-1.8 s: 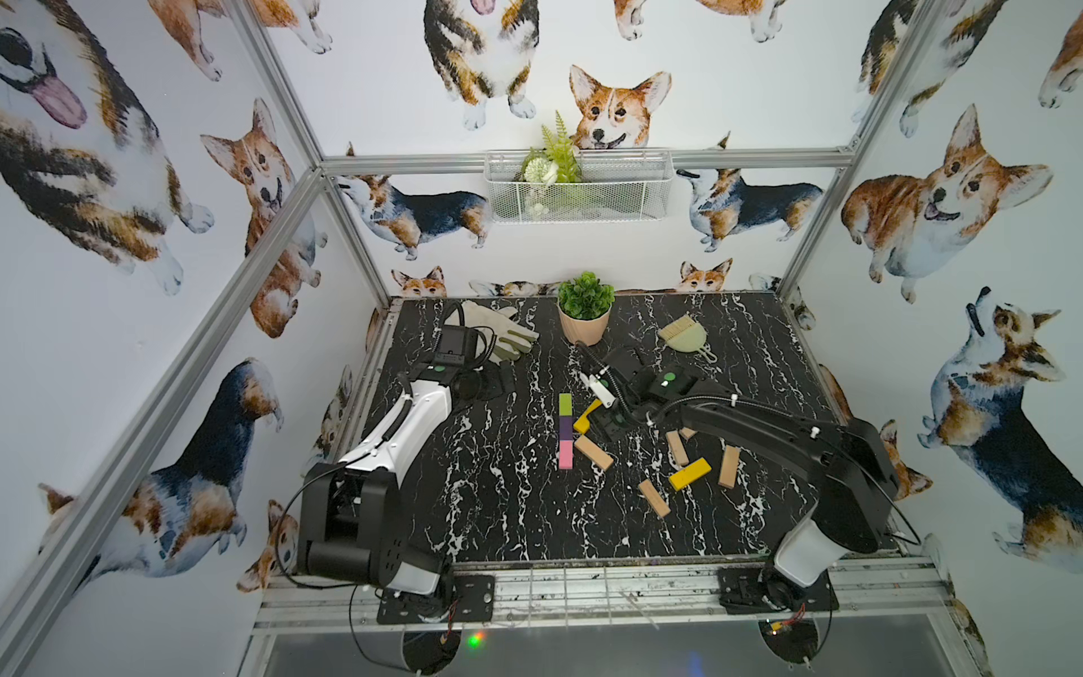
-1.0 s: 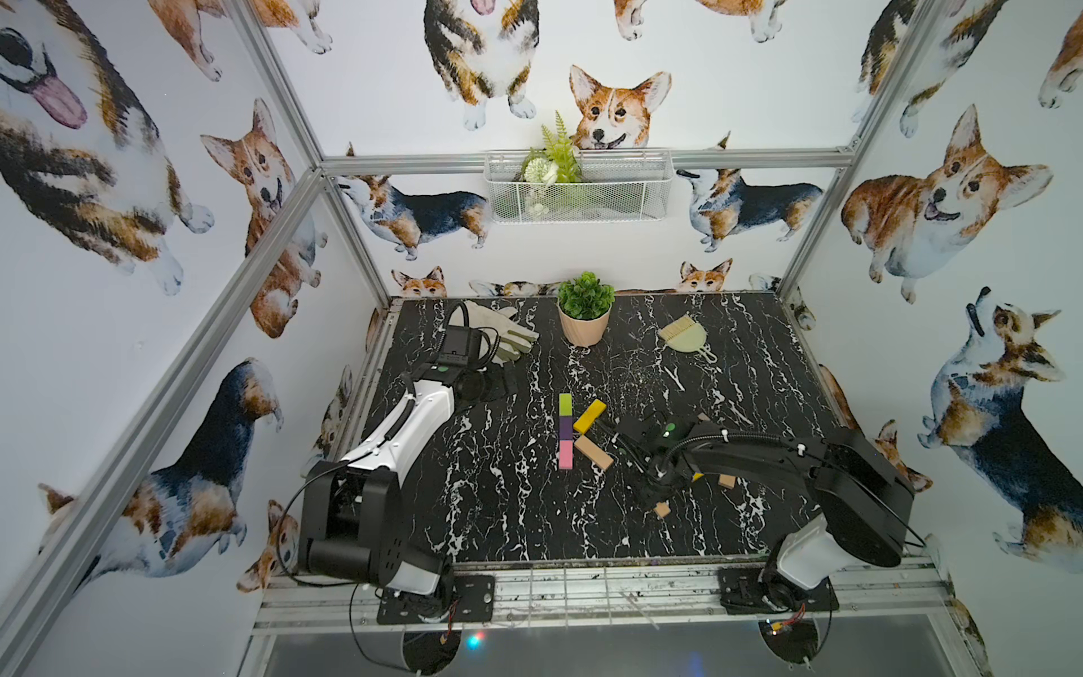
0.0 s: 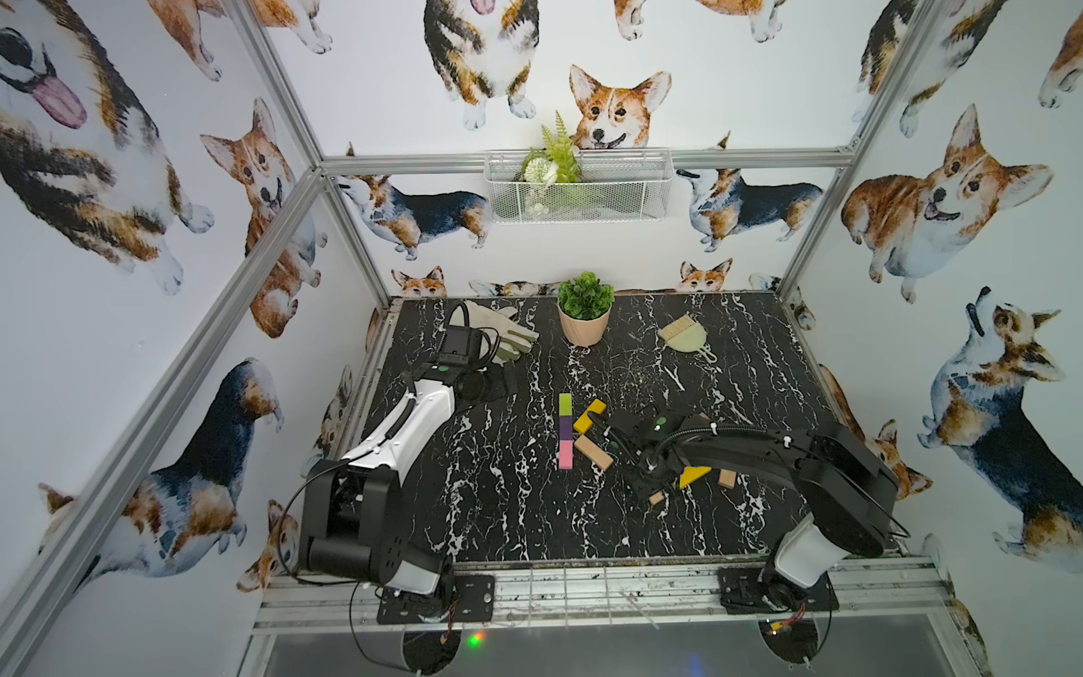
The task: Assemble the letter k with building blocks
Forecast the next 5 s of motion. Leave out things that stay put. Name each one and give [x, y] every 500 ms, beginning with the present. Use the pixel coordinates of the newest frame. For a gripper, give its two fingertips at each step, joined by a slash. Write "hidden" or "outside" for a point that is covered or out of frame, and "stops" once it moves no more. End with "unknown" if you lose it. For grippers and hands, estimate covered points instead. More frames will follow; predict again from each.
plain wooden block: [648, 487] [639, 414] [631, 403] [631, 407] [631, 408] [631, 408] hidden [631, 408] stops
left gripper: [482, 399]/[508, 396] [484, 399]/[509, 396] [485, 399]/[511, 396] [486, 401]/[511, 397] [489, 402]/[514, 399] [493, 404]/[518, 401] [571, 418]/[599, 417] [645, 440]/[673, 442] [665, 446]/[690, 450] [664, 444]/[683, 447] [653, 440]/[671, 444]
right gripper: [640, 491]/[655, 479] [630, 412]/[647, 409] [623, 400]/[640, 398] [619, 403]/[640, 402] [617, 398]/[642, 398] [616, 391]/[643, 391] [697, 392]/[721, 395] [755, 399]/[775, 409] [761, 403]/[779, 415] stops

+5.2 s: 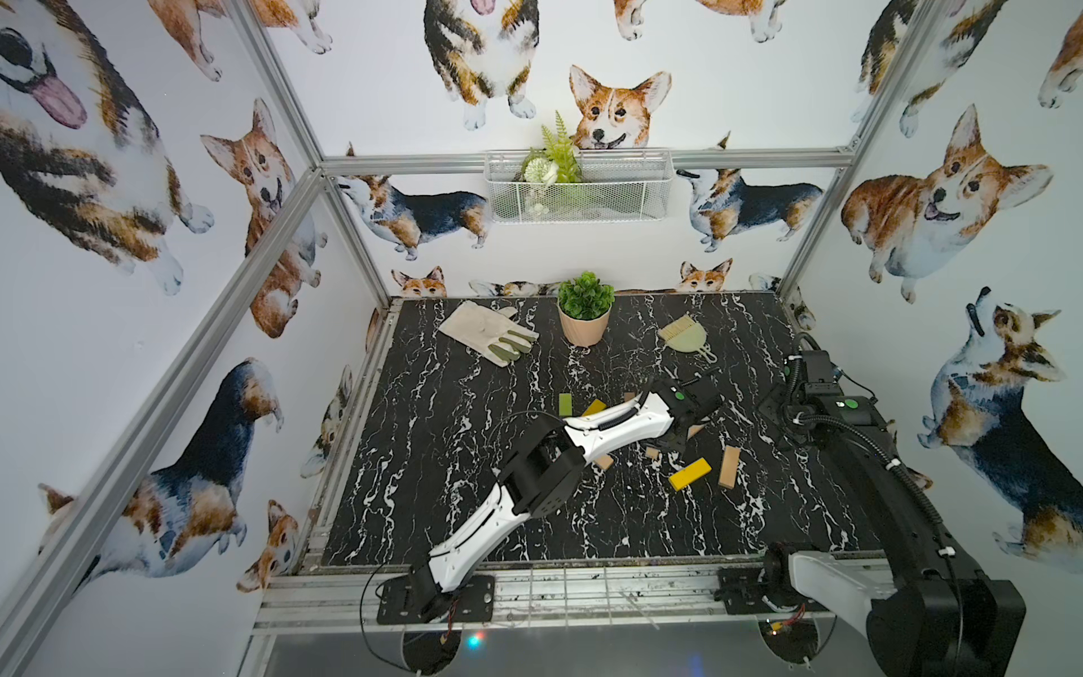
left gripper: [646, 438]/[665, 442] [634, 436]/[651, 438] [627, 434]/[644, 435] [626, 432]/[643, 433] [624, 432]/[646, 433] [623, 420]/[649, 422] [596, 416]/[623, 420] [556, 420]/[583, 422] [539, 421]/[566, 423] stops
right gripper: [758, 406]/[777, 418] [756, 405]/[774, 417] [754, 404]/[773, 416] [753, 403]/[772, 415] [753, 403]/[772, 415] [733, 401]/[751, 416] [699, 411]/[719, 428] [689, 415]/[710, 432] stops

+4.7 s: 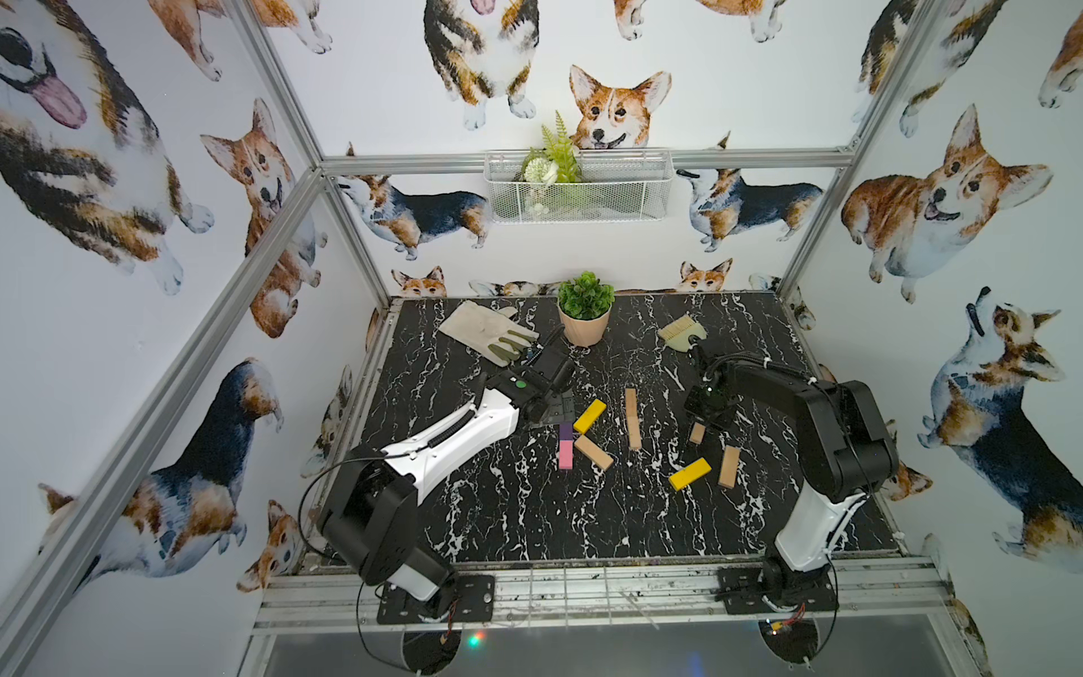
plain wooden block: [701, 427] [697, 425] [669, 429] [649, 455] [640, 469] stops
left gripper: [538, 421]/[565, 423] [538, 421]/[565, 423] [535, 421]/[562, 422] [528, 420]/[555, 418] [525, 420]/[552, 416] [526, 420]/[553, 416] [526, 420]/[553, 416] [526, 420]/[553, 416] [543, 416]/[570, 415] [622, 432]/[646, 440] [681, 455]/[700, 471]
right gripper: [692, 420]/[711, 425] [688, 420]/[707, 423] [660, 425]/[679, 426] [640, 451]/[659, 451] [631, 465]/[650, 464] [631, 463]/[649, 463] [630, 462]/[649, 461] [627, 462]/[650, 460] [656, 437]/[681, 438] [731, 431]/[750, 443] [777, 432]/[792, 449]

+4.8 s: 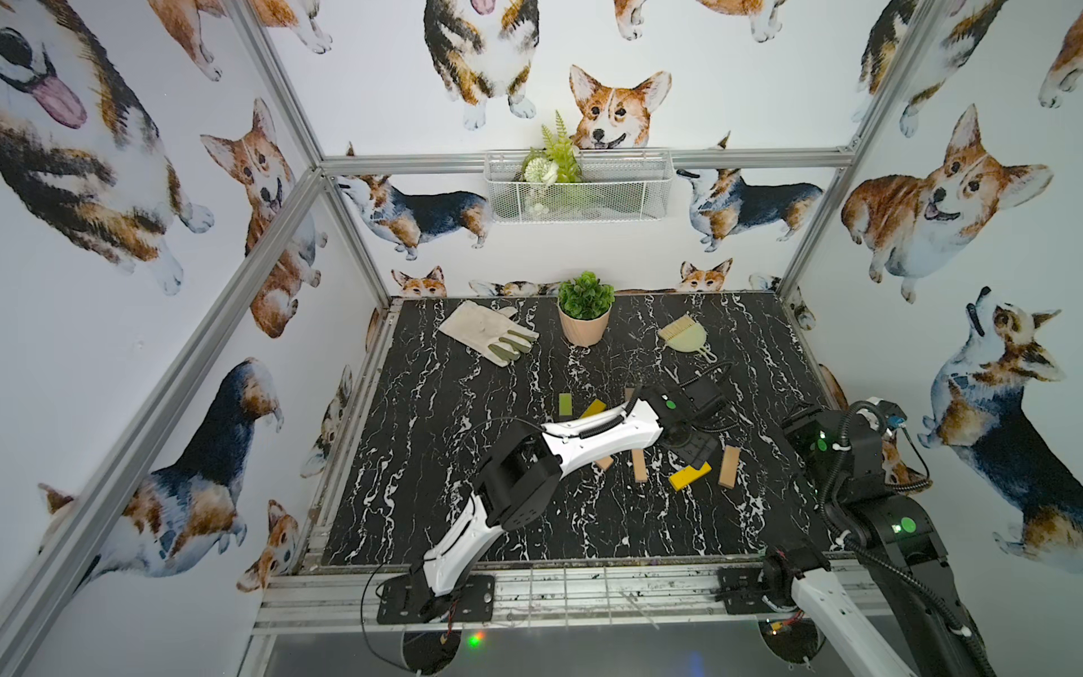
yellow block: [689, 474] [689, 475] [690, 475] [686, 459] [670, 429] [658, 420] stops
left gripper: [680, 454]/[701, 469] [683, 458]/[700, 475] [685, 463]/[699, 481] [682, 450]/[694, 466] [665, 420]/[679, 433] [653, 411]/[667, 423] [651, 409]/[665, 421] [649, 407]/[665, 421] [649, 396]/[670, 410] [593, 376]/[617, 380] [531, 384]/[556, 383]
right gripper: [778, 432]/[794, 449] [775, 434]/[790, 450] [771, 435]/[786, 452] [767, 437]/[782, 454] [763, 437]/[778, 454] [758, 437]/[773, 454] [756, 437]/[771, 454] [755, 437]/[770, 454] [749, 439]/[768, 454] [726, 440]/[752, 450] [716, 451]/[743, 459]

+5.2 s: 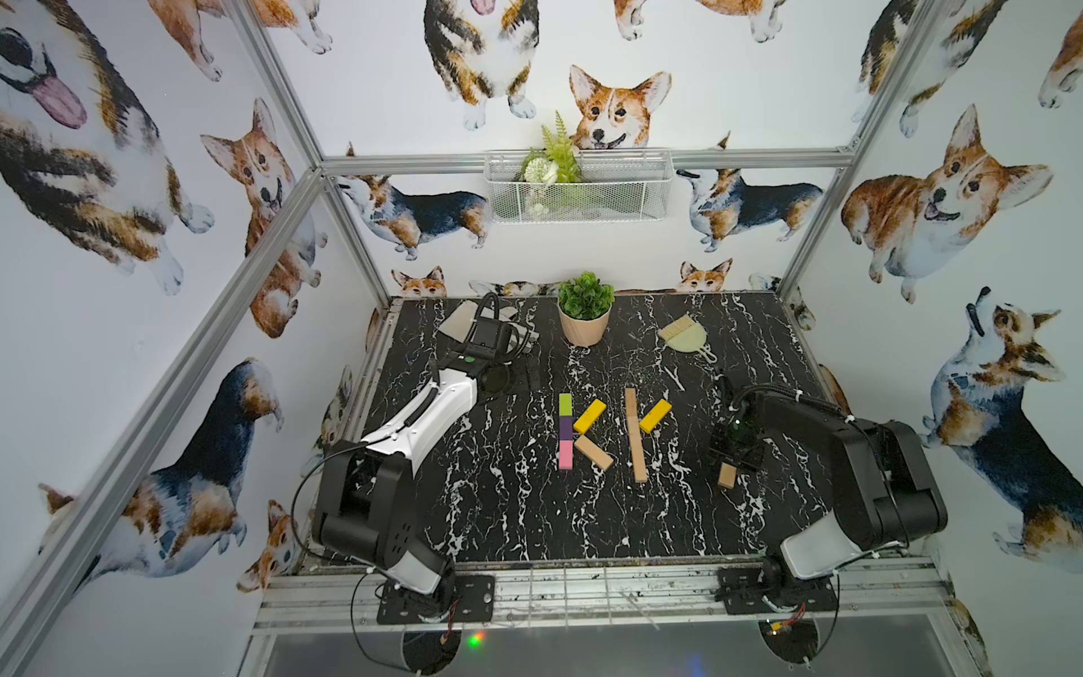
plain wooden block: [729, 465] [724, 464] [724, 464] [726, 464] [728, 465] [710, 450] [680, 452] [669, 458] stops
right gripper: [714, 459]/[741, 465] [716, 459]/[734, 464] [716, 459]/[734, 464] [717, 459]/[736, 464] [717, 462]/[736, 465] [700, 448]/[720, 449] [671, 454]/[688, 447] [661, 461]/[676, 451] stops

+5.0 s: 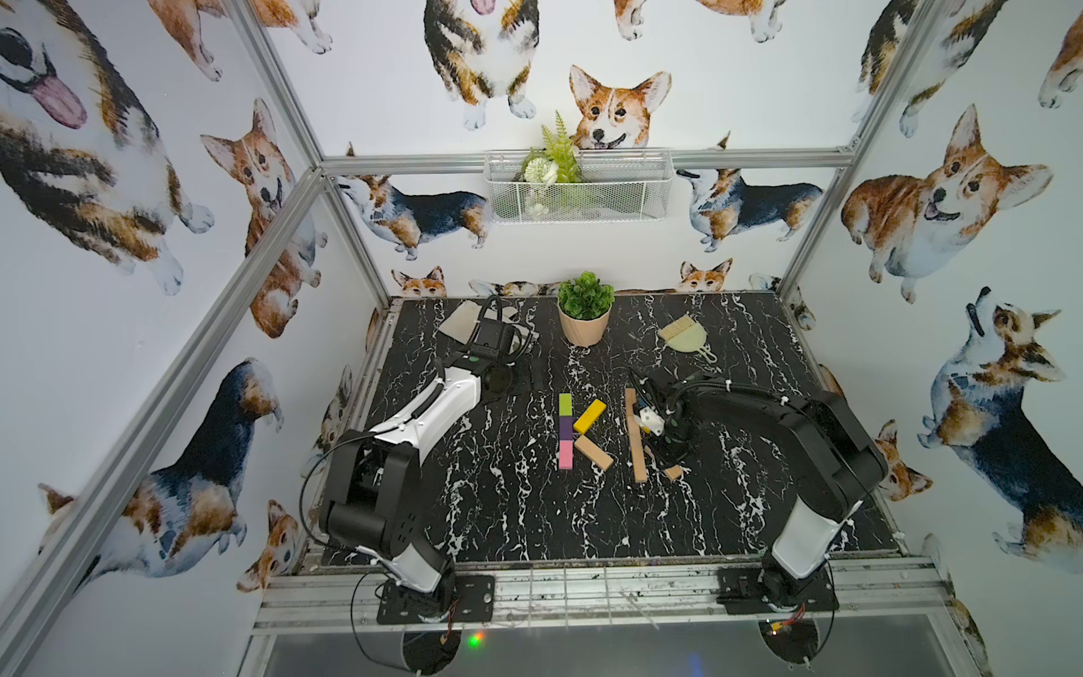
left gripper: [506, 393]/[531, 391] [506, 393]/[531, 391] [506, 393]/[531, 391] [504, 393]/[529, 392] [502, 394]/[527, 392] [497, 395]/[523, 393] [488, 395]/[513, 394] [480, 396]/[506, 394] [471, 400]/[497, 399] [451, 411]/[477, 411] [447, 412]/[472, 412]
right gripper: [657, 464]/[672, 454] [655, 459]/[670, 449] [650, 459]/[670, 445] [676, 432]/[698, 424] [703, 405]/[726, 403] [722, 392]/[745, 395] [730, 400]/[751, 405] [734, 405]/[754, 411] [725, 401]/[745, 408] stops

